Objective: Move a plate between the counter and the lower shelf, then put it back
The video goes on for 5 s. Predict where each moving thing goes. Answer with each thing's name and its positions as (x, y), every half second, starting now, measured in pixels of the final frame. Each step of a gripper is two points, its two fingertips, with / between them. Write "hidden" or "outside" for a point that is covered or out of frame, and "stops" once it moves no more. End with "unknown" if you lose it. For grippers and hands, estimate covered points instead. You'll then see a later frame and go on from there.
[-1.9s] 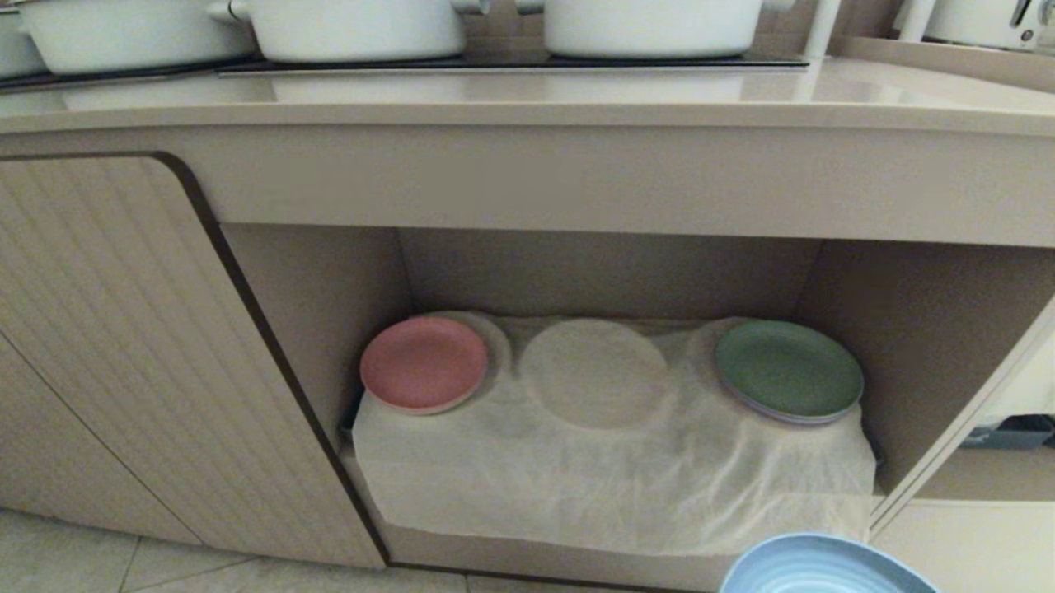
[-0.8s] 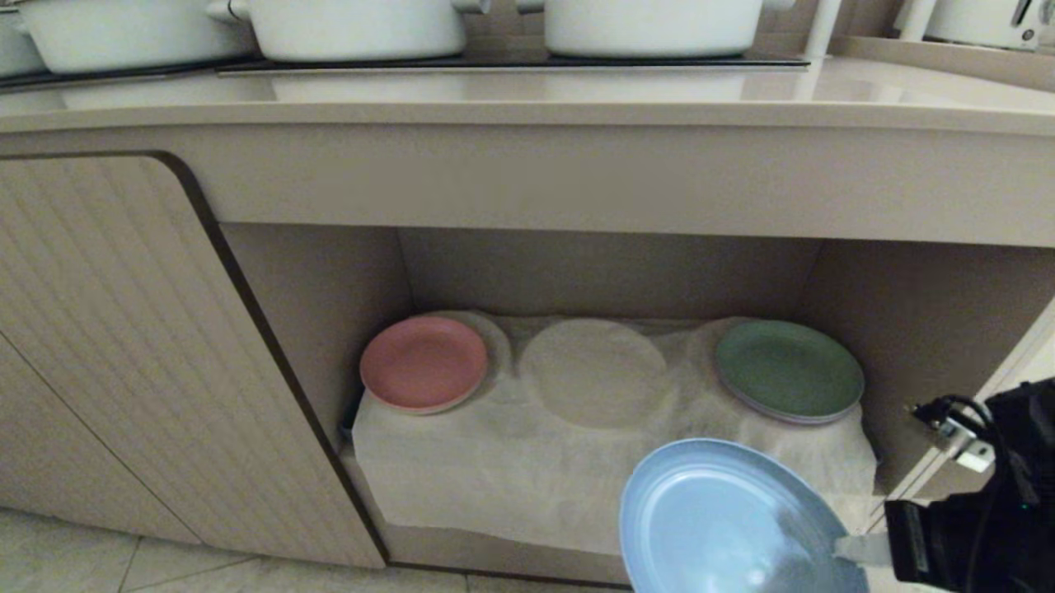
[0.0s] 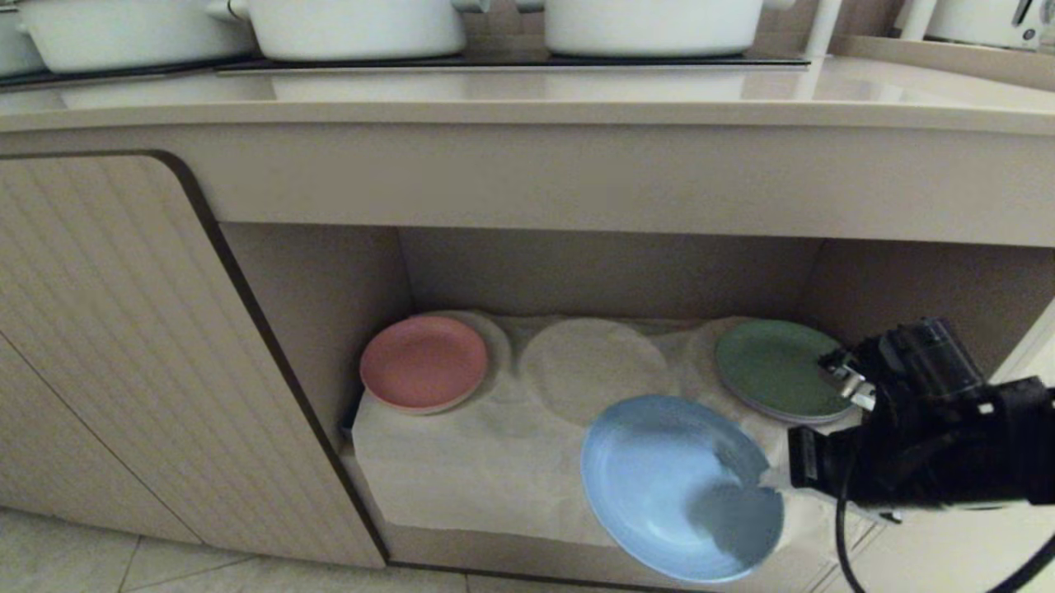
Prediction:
blue plate: (682, 488) (644, 441) (631, 421) (620, 404) (611, 387) (607, 376) stops
robot's right gripper: (765, 487)/(769, 488) (718, 447)/(722, 449) (699, 434)/(703, 436) (685, 408)/(689, 410) (673, 398)/(677, 400) (667, 386)/(670, 388) (662, 386)/(665, 388) (661, 381)/(664, 383) (659, 382)/(662, 384) (660, 383)/(663, 385) (651, 377)/(672, 391)

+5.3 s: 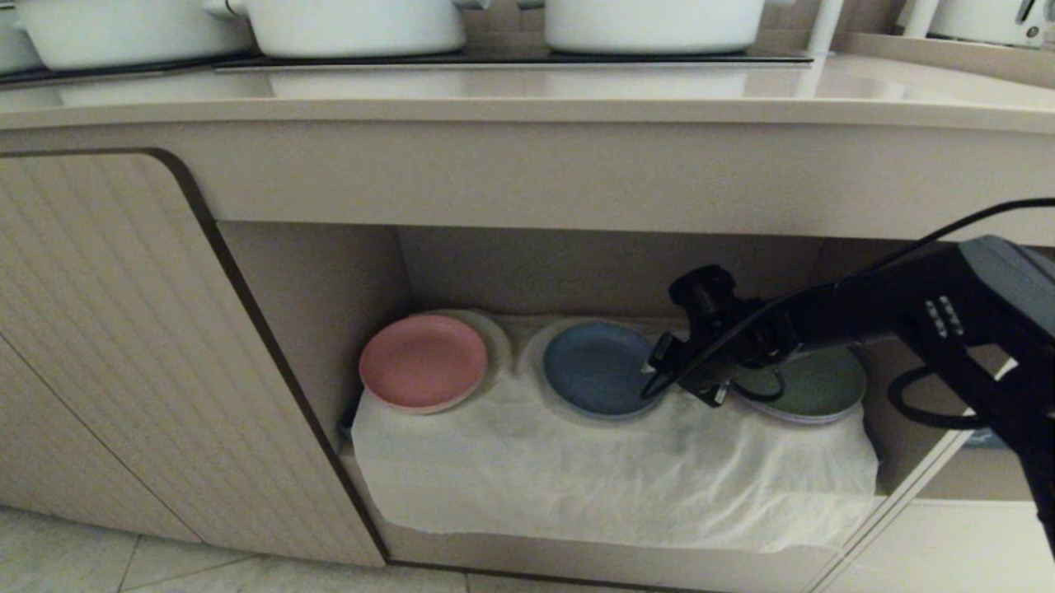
robot's right gripper: (646, 372)/(681, 394) (646, 376)/(696, 407) (653, 385)/(713, 417) (668, 405)/(737, 435) (700, 448)/(780, 474) (744, 495)/(798, 509) (809, 501)/(813, 501) (875, 478)/(878, 478) (952, 508)/(956, 508) (1023, 548)/(1027, 547) outside

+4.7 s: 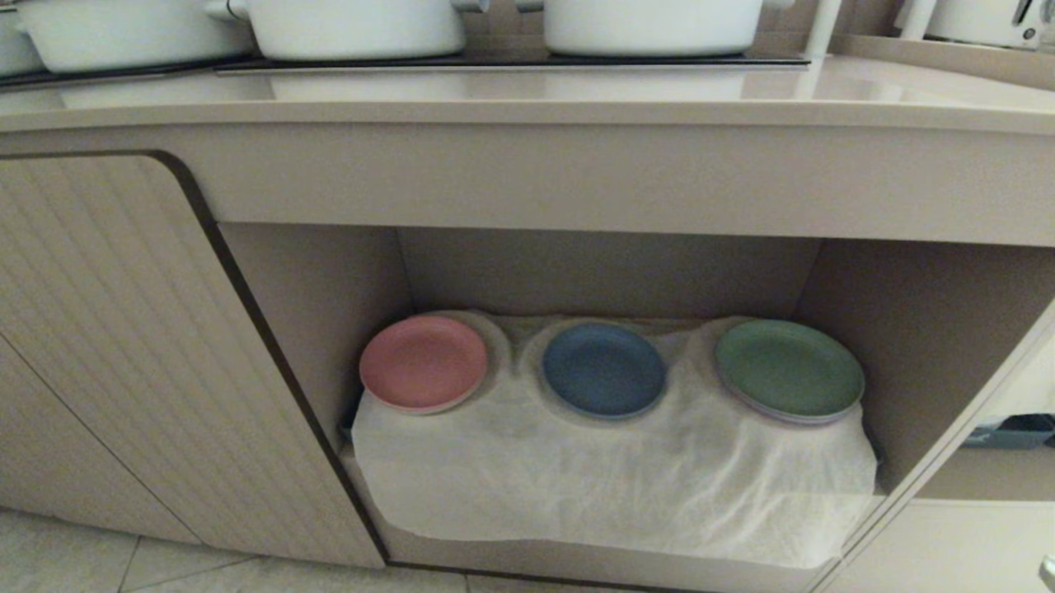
robot's right gripper: (1044, 577)/(1048, 576) outside outside outside outside outside outside outside (1017, 554)/(1021, 551) (888, 549)/(890, 547) (807, 528)/(808, 526)

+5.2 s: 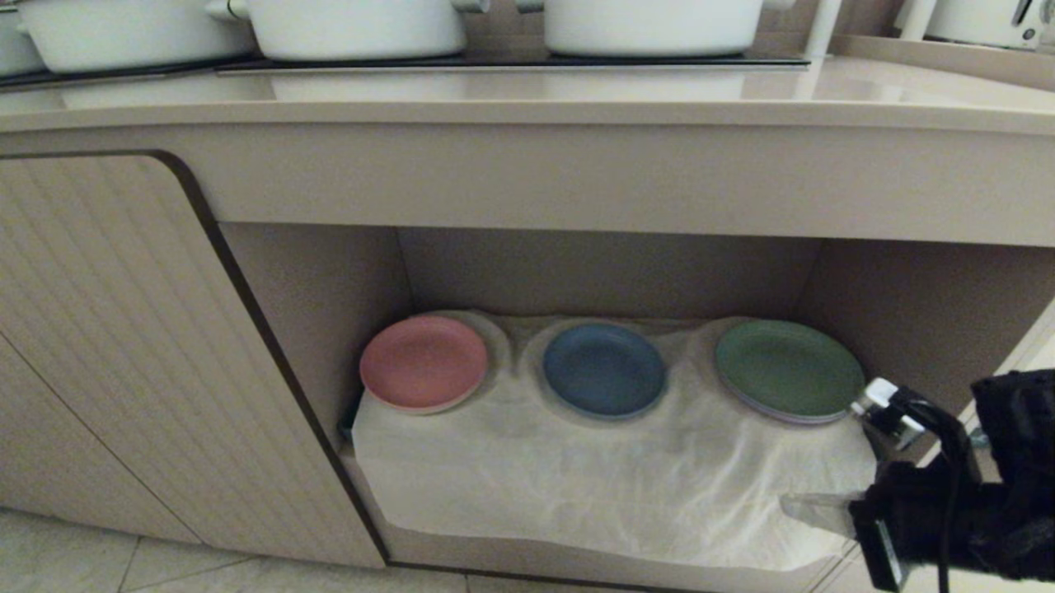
robot's right gripper: (785, 511)/(786, 509) (735, 459)/(737, 458) (699, 414)/(700, 413) (684, 402)/(686, 401) (677, 383)/(679, 383) (657, 368)/(686, 373) (647, 369)/(690, 374) (631, 373)/(681, 375) (623, 378)/(676, 380) stops

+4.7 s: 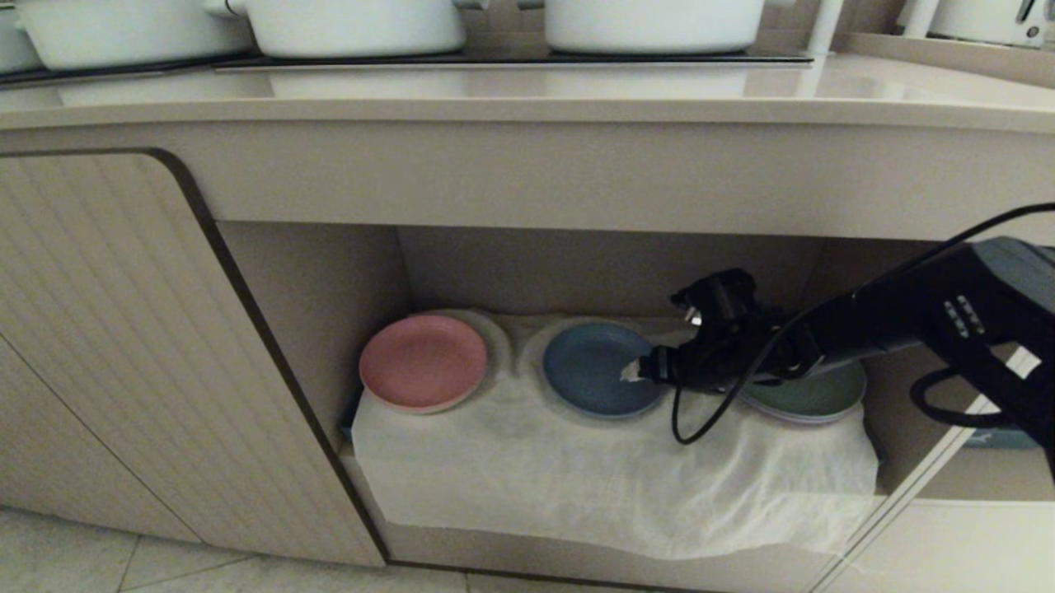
blue plate: (605, 369) (605, 369) (605, 369) (601, 369) (580, 375) (569, 384) stops
robot's right gripper: (623, 378)/(676, 386) (618, 373)/(672, 382) (612, 376)/(666, 384) (615, 378)/(664, 386) (638, 382)/(645, 383) (642, 381)/(644, 382) (648, 381)/(650, 381) (652, 374)/(654, 374) (643, 377)/(646, 377) (629, 384)/(642, 385) (613, 384)/(653, 385)

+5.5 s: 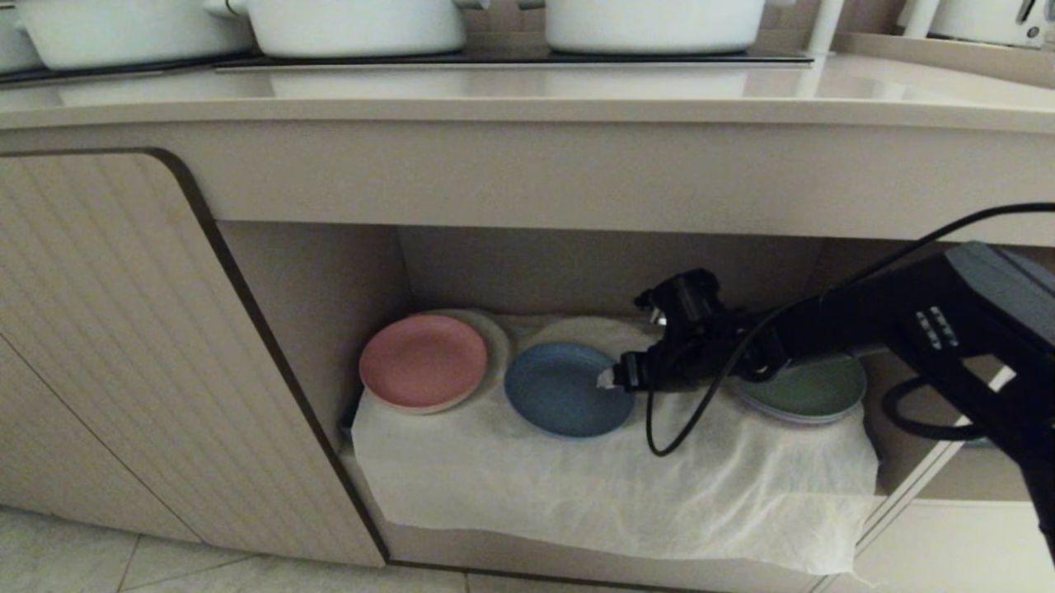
blue plate: (569, 390) (569, 390) (569, 390) (568, 390) (567, 390) (562, 401) (560, 412) (569, 418) (582, 431) (594, 442) (602, 446)
robot's right gripper: (601, 384)/(649, 383) (596, 394)/(649, 391) (587, 400)/(640, 395) (584, 399)/(639, 394) (593, 397)/(631, 394) (613, 394)/(615, 394) (616, 395)/(618, 395) (627, 402)/(629, 402) (641, 412)/(643, 412) (656, 418)/(658, 418) (678, 428)/(681, 428)

